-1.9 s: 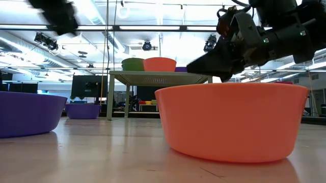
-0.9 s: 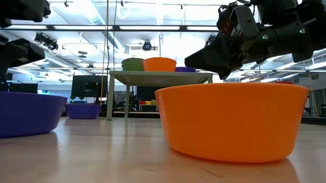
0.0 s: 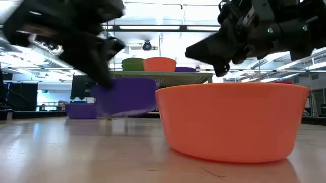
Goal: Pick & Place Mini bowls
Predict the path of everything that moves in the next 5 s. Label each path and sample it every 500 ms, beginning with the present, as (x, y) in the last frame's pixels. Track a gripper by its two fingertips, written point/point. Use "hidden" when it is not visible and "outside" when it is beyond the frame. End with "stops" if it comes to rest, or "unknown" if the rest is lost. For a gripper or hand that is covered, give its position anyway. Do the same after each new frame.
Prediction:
purple plastic bowl: (125, 98) (156, 87) (167, 81) (177, 80) (202, 76) (197, 31) (186, 43) (184, 65) (184, 66) (183, 69) (183, 70)
robot's left gripper: (108, 87)/(108, 87) (145, 77)/(145, 77) (156, 70)/(156, 70) (162, 65)/(161, 65) (152, 68)/(147, 65) (138, 64)/(135, 59) (132, 74)/(131, 71) (131, 77)/(130, 74) stops
robot's right gripper: (187, 50)/(186, 53) (180, 40)/(172, 45) (184, 61)/(176, 62) (186, 64)/(185, 64) (212, 78)/(212, 78) (202, 5)/(202, 5) (177, 36)/(177, 36) (179, 59)/(179, 59) (177, 60)/(177, 60) (176, 58)/(177, 58) (179, 24)/(179, 28)

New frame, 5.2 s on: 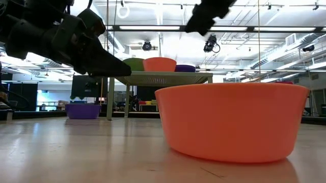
orange plastic bowl: (232, 121) (232, 121) (222, 107) (199, 72) (176, 37) (161, 30) (160, 54) (160, 61) (160, 64) stops
robot's left gripper: (130, 73)/(129, 70) (136, 51)/(134, 45) (138, 29)/(134, 19) (137, 25)/(132, 14) (138, 37)/(134, 29) (135, 76)/(134, 74) (135, 83)/(135, 82) (134, 84)/(134, 82) (134, 84)/(134, 82) (129, 80)/(126, 78) outside
robot's right gripper: (189, 26)/(187, 30) outside (311, 54)/(252, 69) (272, 108)/(262, 107) (204, 14)/(203, 14) (158, 25)/(158, 25) (157, 49)/(157, 49) (157, 53)/(157, 53) (156, 39)/(157, 40) (180, 58)/(176, 62) outside/(181, 12)

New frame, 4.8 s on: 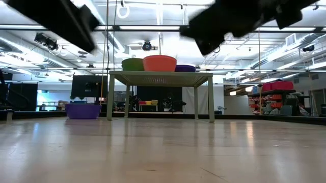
purple plastic bowl: hidden hidden hidden hidden hidden hidden (176, 65) (195, 58) (191, 46) (183, 51) (183, 64)
robot's left gripper: (94, 52)/(85, 46) outside outside outside outside (149, 46)/(149, 45) (155, 45)/(154, 44) (154, 61)/(146, 60) (140, 103)/(133, 104) (143, 101)/(138, 101) (142, 101)/(138, 101)
robot's right gripper: (191, 23)/(183, 33) outside/(186, 7) (189, 0)/(183, 9) (189, 0)/(183, 10) outside (203, 1)/(185, 16) (207, 28)/(195, 35) (213, 61)/(212, 61) (189, 19)/(189, 19) (174, 51)/(174, 51) (177, 58)/(177, 58)

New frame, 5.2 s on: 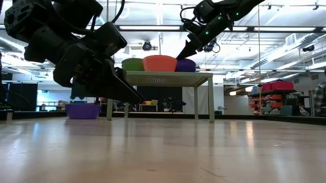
robot's left gripper: (142, 101)/(138, 101) (140, 104)/(135, 104) (92, 106)/(88, 109) (75, 96)/(75, 98) (84, 93)/(84, 94) (88, 91)/(88, 92) (90, 90)/(90, 91) (92, 89)/(92, 90) (95, 87)/(96, 87) (95, 87)/(96, 87) (123, 62)/(121, 61)
robot's right gripper: (177, 59)/(177, 59) (176, 46)/(178, 47) (197, 50)/(194, 53) (233, 72)/(229, 75) outside outside outside outside outside outside (265, 97)/(264, 98)

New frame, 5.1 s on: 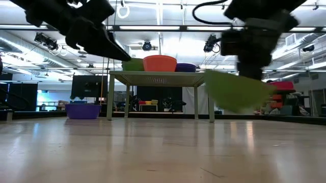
green bowl with patterned interior: (238, 91) (203, 85) (198, 90) (196, 94) (198, 103) (199, 104) (191, 103) (174, 82) (156, 55) (141, 38) (137, 57)
robot's left gripper: (130, 59)/(127, 59) (172, 46)/(164, 53) (189, 75)/(181, 82) (181, 87)/(180, 87) (180, 101)/(172, 107) (177, 104)/(176, 105) (174, 100)/(174, 100) (159, 69)/(159, 69) (149, 12)/(149, 12) (138, 31)/(138, 31) (135, 51)/(135, 51)
robot's right gripper: (237, 90)/(237, 90) (210, 90)/(210, 91) (206, 94)/(206, 94) (201, 90)/(201, 91) (201, 89)/(201, 90) (200, 88)/(200, 89) (197, 58)/(196, 65) (228, 63)/(227, 70) (232, 56)/(231, 62) stops

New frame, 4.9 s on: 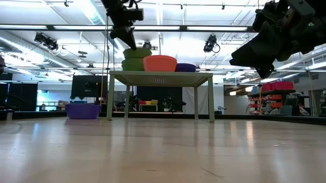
green bowl with patterned interior: (138, 55) (136, 60) (135, 63) (135, 63) (135, 63) (135, 63) (135, 63) (135, 63) hidden hidden hidden
robot's left gripper: (135, 49)/(135, 49) (135, 53)/(135, 54) (134, 57)/(134, 57) (134, 53)/(132, 56) (148, 24)/(144, 21) (160, 28)/(152, 18) (152, 58)/(143, 49) (157, 54)/(149, 45) (159, 34)/(149, 26) (163, 49)/(141, 48) (162, 99)/(150, 107)
robot's right gripper: (232, 56)/(231, 62) (232, 56)/(231, 62) (233, 55)/(231, 61) (233, 57)/(232, 63) (238, 59)/(235, 65) outside/(318, 8) outside outside (231, 104)/(231, 104) (202, 101)/(202, 101) (197, 98)/(197, 98)

